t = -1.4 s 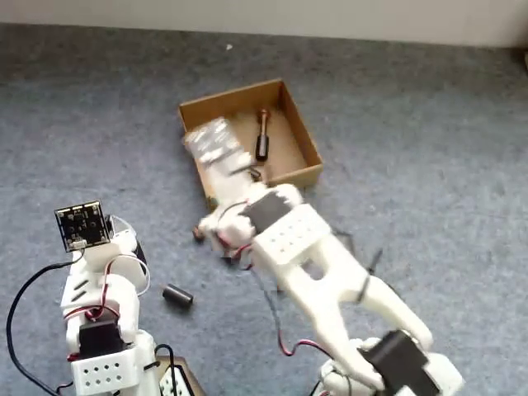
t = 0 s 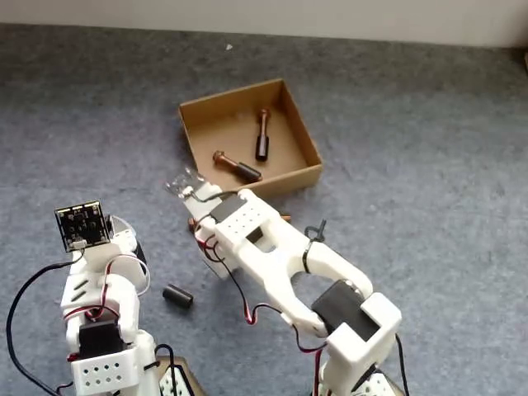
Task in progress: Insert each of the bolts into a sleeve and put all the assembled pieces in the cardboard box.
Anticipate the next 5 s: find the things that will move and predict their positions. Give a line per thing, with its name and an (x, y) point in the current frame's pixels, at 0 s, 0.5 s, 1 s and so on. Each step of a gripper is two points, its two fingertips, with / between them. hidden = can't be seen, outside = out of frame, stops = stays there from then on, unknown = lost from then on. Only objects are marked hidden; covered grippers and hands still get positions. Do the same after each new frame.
black sleeve: hidden hidden hidden hidden (337, 210) (357, 206) (370, 204) stops
black sleeve: hidden hidden hidden (225, 232) (225, 232) hidden (225, 232) hidden hidden hidden (215, 238)
copper bolt: (262, 219) (262, 219) (262, 219) (262, 219) (262, 219) (262, 219) (262, 219) (262, 219) (262, 219) (255, 224) (246, 227)
left gripper: (110, 217)/(116, 218) (110, 217)/(116, 218) (110, 217)/(116, 218) (120, 219)/(126, 220) (152, 219)/(165, 222) (196, 216)/(215, 220) (229, 215)/(255, 216) (237, 222)/(265, 214) (239, 229)/(260, 213) (237, 226)/(253, 214) (233, 220)/(246, 213)
right gripper: (224, 262)/(245, 245) (224, 261)/(240, 247) (229, 261)/(244, 248) (276, 248)/(293, 242) (312, 221)/(329, 222) (346, 205)/(363, 212) (360, 201)/(376, 210) stops

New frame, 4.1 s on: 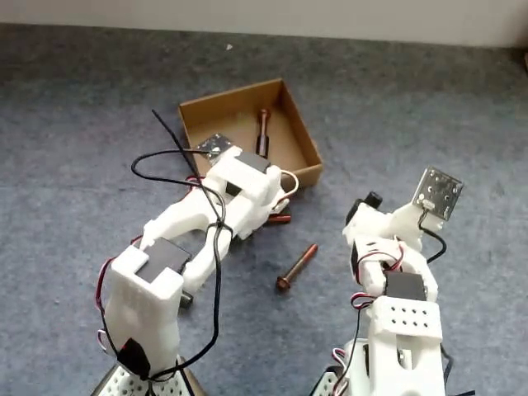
black sleeve: (370, 204) (370, 204) (361, 203) (326, 215) (290, 225) (271, 233) (256, 240) (250, 242) (254, 238) (260, 233) (270, 232)
copper bolt: (262, 219) (253, 225) (246, 224) (234, 195) (222, 182) (225, 192) (232, 206) (238, 217) (246, 222) (257, 225) (270, 228)
left gripper: (239, 229)/(258, 213) (236, 225)/(251, 214) (233, 215)/(245, 209) (223, 185)/(238, 180) (209, 173)/(225, 168) (211, 182)/(229, 178) (218, 196)/(237, 192) (226, 209)/(245, 206) (212, 211)/(235, 208) (184, 208)/(215, 201) (149, 218)/(175, 213)
right gripper: (360, 201)/(376, 210) (360, 201)/(376, 210) (350, 202)/(368, 209) (314, 217)/(334, 219) (281, 228)/(299, 223) (262, 237)/(280, 228) (248, 246)/(264, 234) (243, 249)/(258, 234) (247, 243)/(262, 230) (251, 235)/(269, 225) (260, 232)/(279, 225)

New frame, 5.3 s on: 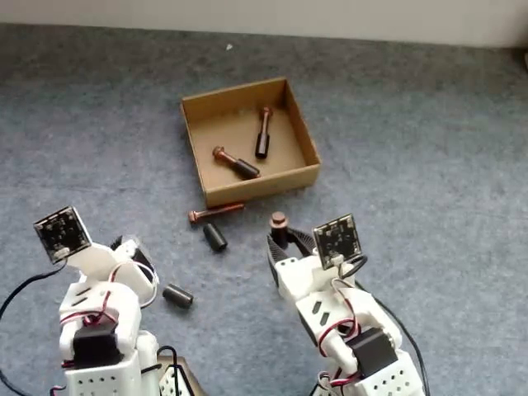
black sleeve: (280, 234) (267, 196) (268, 143) hidden hidden (276, 152) stops
black sleeve: (215, 238) (215, 238) (215, 238) (215, 238) (215, 238) hidden hidden (240, 241) (293, 262) (334, 297) (324, 309)
copper bolt: (280, 230) (267, 193) (268, 140) hidden hidden (276, 139) stops
left gripper: (122, 238)/(134, 238) (124, 233)/(133, 233) (119, 232)/(127, 232) (118, 232)/(126, 232) (117, 232)/(125, 232) stops
right gripper: (270, 236)/(289, 230) (256, 200)/(276, 194) (257, 146)/(277, 143) (258, 146)/(280, 143) (252, 162)/(279, 157) (210, 245)/(234, 230) (212, 245)/(232, 233) (228, 243)/(244, 233) (284, 261)/(300, 254) (324, 295)/(342, 290) (314, 310)/(332, 303)

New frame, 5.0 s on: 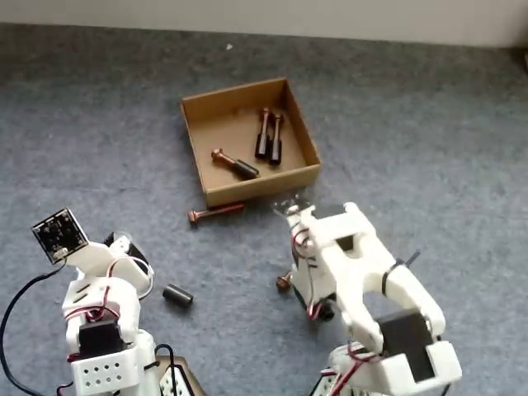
black sleeve: (324, 309) (301, 285) hidden hidden (359, 197) (374, 192) (377, 192) (377, 192) (377, 192) (361, 199) (333, 211)
copper bolt: (296, 267) (291, 264) (284, 238) (278, 217) (280, 219) (280, 219) (280, 219) (282, 220) (278, 228) (262, 232) (242, 229)
left gripper: (114, 233)/(122, 233) (114, 233)/(122, 233) (120, 231)/(128, 231) (125, 228)/(134, 228) (146, 218)/(162, 218) (203, 206)/(236, 208) (248, 207)/(288, 205) (259, 217)/(285, 209) (263, 219)/(281, 215) (252, 218)/(268, 216) (233, 214)/(251, 213)
right gripper: (314, 310)/(332, 303) (292, 287)/(309, 279) (297, 246)/(314, 242) (310, 208)/(328, 209) (350, 189)/(367, 194) (366, 184)/(383, 189) (369, 183)/(385, 189) (369, 183)/(385, 189) (369, 183)/(385, 189) (351, 192)/(368, 194) (323, 205)/(340, 204)

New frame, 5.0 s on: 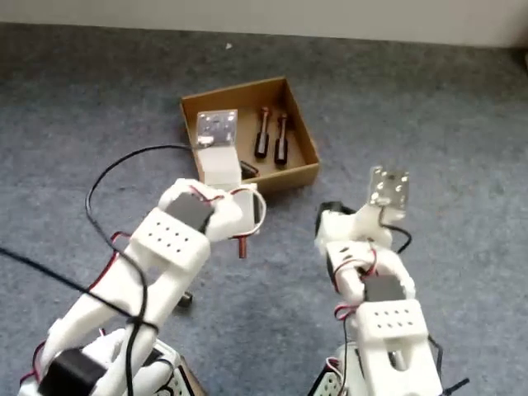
black sleeve: (333, 211) (287, 231) (268, 234) (248, 249) (245, 247) (243, 245) (238, 239) (241, 231) (271, 221) (277, 204) (262, 160)
copper bolt: (242, 229) (233, 218) (214, 205) (210, 202) (224, 210) (225, 217) (229, 223) (239, 227) (270, 217) (277, 199) (261, 156)
left gripper: (233, 214)/(251, 213) (225, 205)/(245, 205) (198, 191)/(217, 186) (191, 189)/(210, 182) (205, 196)/(226, 190) (207, 205)/(228, 200) (211, 211)/(244, 210) (211, 214)/(254, 215) (185, 207)/(220, 206) (130, 212)/(138, 213) (110, 205)/(117, 205)
right gripper: (323, 205)/(340, 204) (273, 224)/(291, 216) (252, 230)/(270, 218) (231, 244)/(248, 231) (229, 241)/(245, 227) (227, 243)/(243, 226) (226, 239)/(242, 221) (231, 232)/(248, 215) (256, 213)/(277, 201) (263, 194)/(285, 184) (248, 148)/(273, 140)

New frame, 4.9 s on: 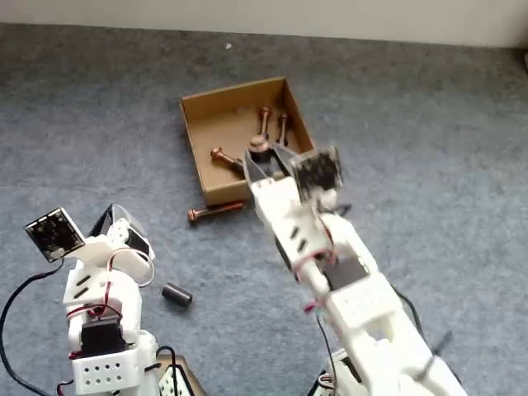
copper bolt with black sleeve: (262, 133) (262, 133) (253, 130) (241, 127) stops
black sleeve: (262, 160) hidden (271, 145) stops
copper bolt: (261, 156) hidden (274, 144) stops
left gripper: (111, 205)/(118, 205) (108, 205)/(115, 205) (85, 212)/(93, 211) (43, 225)/(51, 224) (27, 232)/(35, 230) (24, 233)/(32, 231) (23, 234)/(31, 232) (22, 234)/(31, 233) (113, 193)/(123, 191) (182, 203)/(200, 206) (206, 210)/(231, 210)
right gripper: (248, 153)/(271, 144) (252, 131)/(280, 125) (254, 126)/(283, 120) (208, 221)/(233, 207) (176, 288)/(197, 269) (179, 289)/(196, 271) (188, 277)/(203, 261) (198, 265)/(210, 251) (266, 249)/(284, 244) (290, 243)/(307, 241) (290, 243)/(307, 241)

